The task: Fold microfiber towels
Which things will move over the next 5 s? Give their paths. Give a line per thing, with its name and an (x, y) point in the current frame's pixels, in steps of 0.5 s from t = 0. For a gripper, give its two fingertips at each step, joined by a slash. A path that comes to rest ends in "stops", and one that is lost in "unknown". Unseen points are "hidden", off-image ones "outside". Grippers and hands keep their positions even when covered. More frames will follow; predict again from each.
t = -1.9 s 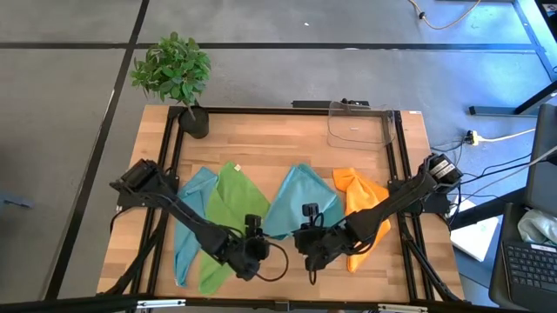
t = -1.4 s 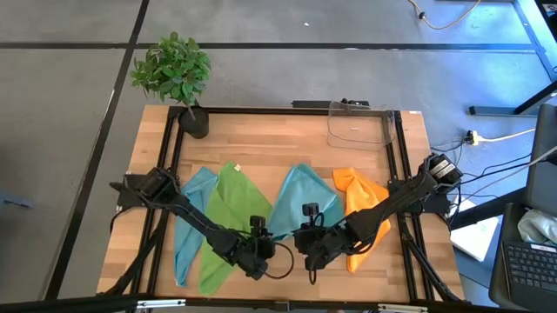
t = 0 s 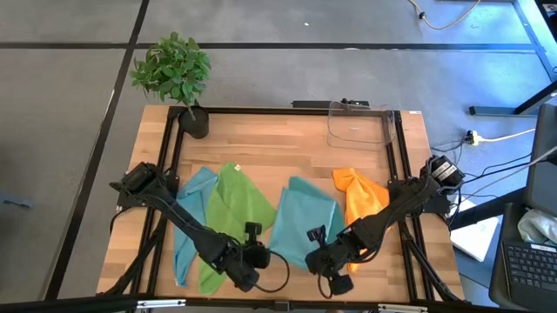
light blue towel: (302, 223) (302, 217) (304, 208) (304, 207) (304, 208) (303, 208) (302, 208) (302, 208) (303, 203) (306, 190) (308, 177)
robot's left gripper: (268, 250)/(268, 250) (277, 227)/(277, 227) (282, 203)/(282, 203) (282, 192)/(281, 194) (286, 189)/(285, 196) (275, 205)/(275, 211) (271, 216)/(272, 222) (269, 218)/(270, 224) (267, 217)/(267, 224) (267, 214)/(268, 221) (264, 219)/(265, 226)
robot's right gripper: (316, 272)/(316, 272) (323, 241)/(323, 240) (330, 219)/(330, 218) (339, 215)/(339, 212) (336, 213)/(335, 206) (328, 237)/(325, 231) (317, 242)/(314, 225) (318, 230)/(315, 218) (320, 220)/(320, 219) (320, 198)/(320, 197) (324, 161)/(324, 161)

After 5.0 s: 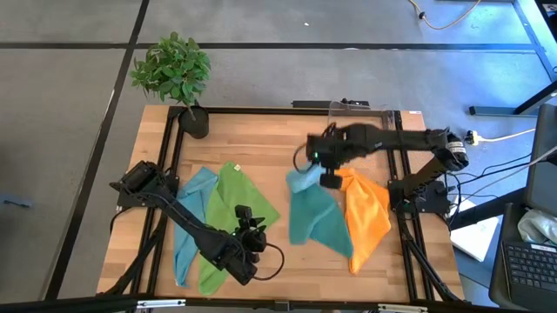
light blue towel: (308, 177) (325, 152) (345, 137) (359, 131) (362, 129) (363, 128) (365, 127) (367, 127) (367, 126) (367, 127) (363, 130)
robot's right gripper: (324, 161)/(324, 161) (336, 138)/(337, 137) (364, 118)/(364, 118) (373, 109)/(373, 109) (371, 109)/(372, 108) (376, 110)/(377, 110) (378, 113)/(382, 109) (381, 113)/(389, 105) (361, 116)/(366, 111) (363, 126)/(363, 126) (357, 134)/(358, 134)

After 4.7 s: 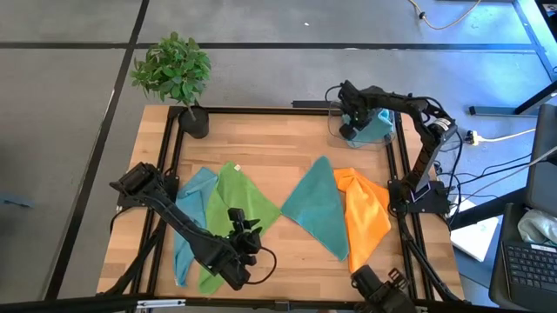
light blue towel: (367, 127) (360, 131) (346, 132) (345, 132) (347, 135) (349, 138) stops
clear plastic container: (360, 126) (354, 129) (346, 129) (346, 129) (349, 131) (351, 134) (353, 136) stops
robot's right gripper: (360, 126)/(360, 126) (349, 135)/(350, 135) (327, 132)/(327, 132) (334, 119)/(334, 119) (360, 124)/(360, 124) (369, 137)/(369, 137) (353, 134)/(353, 134) (359, 125)/(359, 124) (368, 134)/(369, 134) (363, 131)/(363, 131) (369, 135)/(369, 135)

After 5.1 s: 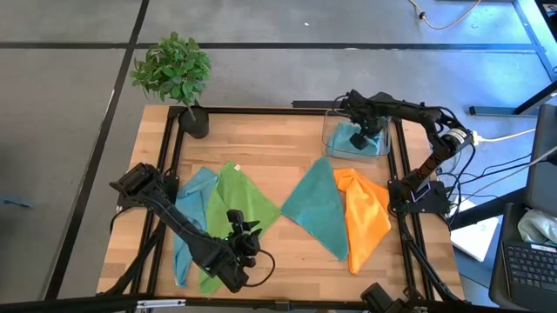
teal towel: (319, 208) (319, 208) (319, 208) (319, 208) (319, 208) (320, 208) (319, 206) (318, 204) (309, 201) (300, 199) (289, 207)
robot's left gripper: (259, 222)/(261, 229) (260, 221)/(262, 227) (260, 221)/(262, 227) (275, 218)/(275, 224) (287, 214)/(285, 220) (287, 207)/(285, 213) (286, 197)/(286, 198) (286, 192)/(286, 192) (281, 175)/(281, 175) (285, 182)/(285, 182) (269, 227)/(269, 227)
robot's right gripper: (372, 135)/(372, 135) (371, 130)/(371, 130) (344, 124)/(344, 124) (333, 152)/(333, 152) (337, 191)/(337, 191) (333, 199)/(333, 198) (331, 198)/(331, 197) (331, 215)/(331, 213) (308, 222)/(308, 209) (293, 222)/(295, 207) (307, 216)/(308, 203)

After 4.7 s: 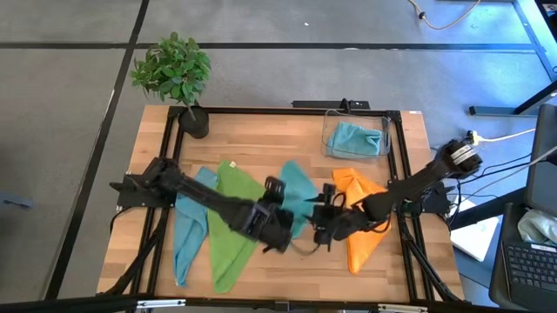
teal towel: (296, 197) (284, 213) (275, 224) (273, 225) (280, 207) (284, 182) stops
robot's left gripper: (282, 194)/(282, 194) (263, 242)/(263, 242) (248, 263)/(248, 263) (248, 238)/(248, 238) (271, 179)/(271, 179) (287, 163)/(287, 163) (274, 169)/(274, 169) (249, 191)/(249, 193) (250, 198)/(250, 206) (248, 197)/(248, 204) (251, 192)/(251, 199)
robot's right gripper: (302, 214)/(305, 200) (299, 214)/(300, 201) (285, 205)/(282, 193) (283, 212)/(279, 200) (284, 212)/(283, 197) (278, 177)/(283, 164) (289, 201)/(289, 187) (301, 218)/(299, 206) stops

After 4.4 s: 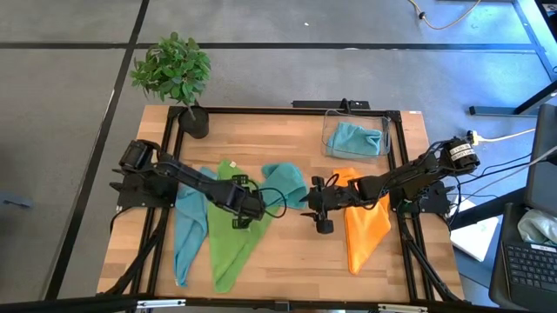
teal towel: (285, 185) (284, 185) (284, 185) (284, 185) (282, 183) (279, 181) (278, 180) (273, 178) (267, 178) stops
robot's left gripper: (247, 197)/(247, 205) (250, 195)/(251, 202) (251, 197)/(251, 197) (270, 191)/(270, 191) (270, 185)/(270, 185) (273, 184)/(273, 184) (269, 181)/(269, 181) (243, 172)/(243, 172) (243, 185)/(243, 185) (241, 197)/(241, 197) (238, 200)/(238, 200)
robot's right gripper: (301, 215)/(299, 203) (301, 215)/(299, 203) (301, 215)/(299, 203) (292, 204)/(294, 193) (288, 209)/(291, 198) (282, 195)/(286, 186) (280, 186)/(282, 182) (279, 181)/(279, 180) (287, 199)/(286, 192) (289, 211)/(288, 199) (287, 200)/(286, 189)

